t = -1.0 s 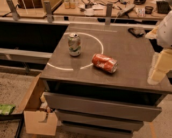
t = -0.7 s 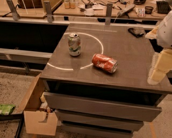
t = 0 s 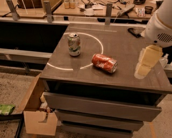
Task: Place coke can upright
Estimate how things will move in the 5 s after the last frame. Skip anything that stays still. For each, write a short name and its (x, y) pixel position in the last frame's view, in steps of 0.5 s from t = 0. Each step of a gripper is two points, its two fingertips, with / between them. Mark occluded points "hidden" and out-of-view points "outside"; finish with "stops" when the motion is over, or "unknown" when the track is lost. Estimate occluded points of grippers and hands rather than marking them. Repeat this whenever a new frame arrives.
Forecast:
red coke can: (105, 63) (105, 63) (105, 63) (105, 63) (105, 63) (105, 63) (104, 63) (107, 56) (116, 47) (117, 50) (116, 53)
robot gripper: (139, 77)/(138, 68) (134, 76)/(134, 67) (121, 72)/(122, 62) (108, 73)/(111, 60) (94, 74)/(100, 58) (92, 71)/(97, 56) (94, 66)/(97, 57) (98, 56)/(103, 49) (108, 46)/(113, 39) (112, 49)/(116, 42) (112, 51)/(115, 45)

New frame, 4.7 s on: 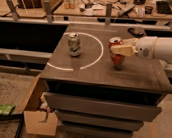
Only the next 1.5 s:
red coke can: (117, 51) (115, 54) (115, 56) (116, 57)
robot gripper: (112, 49)/(115, 43) (111, 52)/(115, 46) (112, 56)/(119, 46) (113, 61)/(126, 46)

